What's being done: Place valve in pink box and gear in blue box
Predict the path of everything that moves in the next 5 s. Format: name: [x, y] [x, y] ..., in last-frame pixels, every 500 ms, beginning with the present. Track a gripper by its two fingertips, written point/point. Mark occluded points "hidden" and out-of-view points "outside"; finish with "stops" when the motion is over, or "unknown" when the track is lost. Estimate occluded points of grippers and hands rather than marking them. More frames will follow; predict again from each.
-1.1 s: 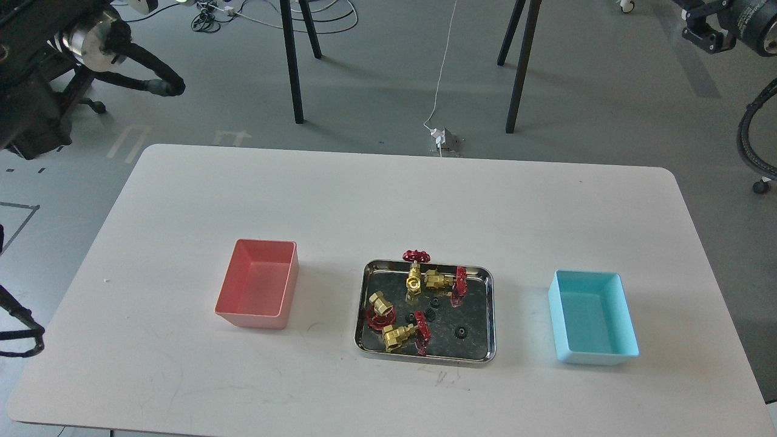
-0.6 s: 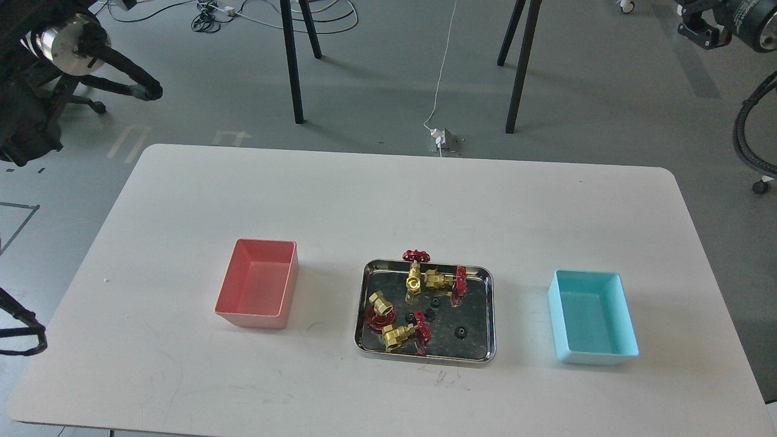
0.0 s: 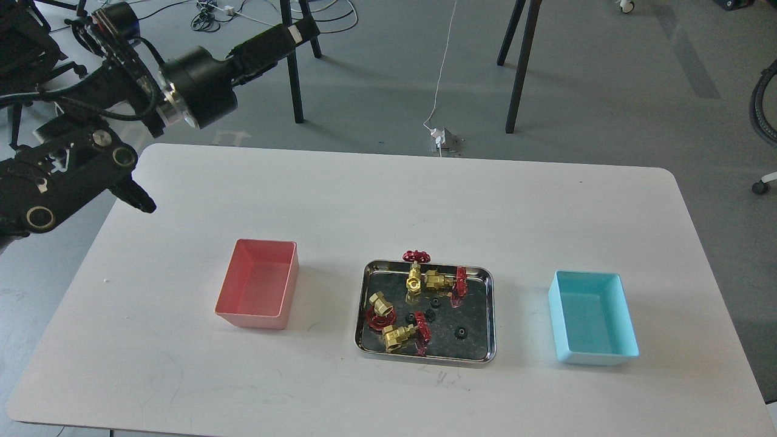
brass valve with red handwheel: [380, 311] [380, 311] [380, 311] [380, 311] [380, 311] [376, 303] [317, 242] [259, 267] [253, 281] stops
robot's left gripper: [312, 46]/[286, 58] [359, 222]/[327, 181] [383, 290]/[350, 256] [396, 306]/[363, 275] [403, 309]/[379, 287] [392, 307]/[385, 301] [318, 233]/[311, 229] [270, 266]/[256, 259] [264, 269]/[224, 252] [201, 60]/[182, 92] outside
robot's right gripper: outside outside outside outside outside outside outside outside outside outside [484, 275]/[518, 249]

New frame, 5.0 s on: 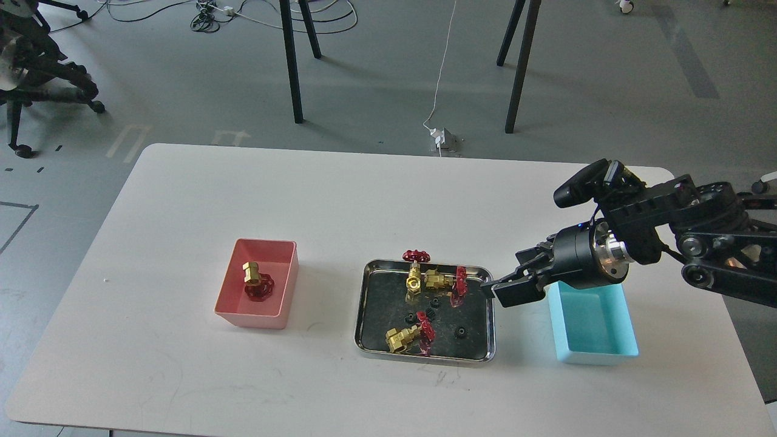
small black gear: [460, 331] [460, 331] [460, 331] hidden hidden hidden hidden [487, 298] [594, 320] [589, 335] [583, 332]
robot's right gripper: [484, 282]/[517, 255] [463, 331]/[481, 296] [452, 342]/[465, 308] [451, 346]/[461, 317] [452, 350]/[461, 323] [454, 345]/[460, 327] [455, 337]/[457, 331] [476, 287]/[478, 283] [591, 318]/[597, 313] [571, 306]/[604, 285] outside

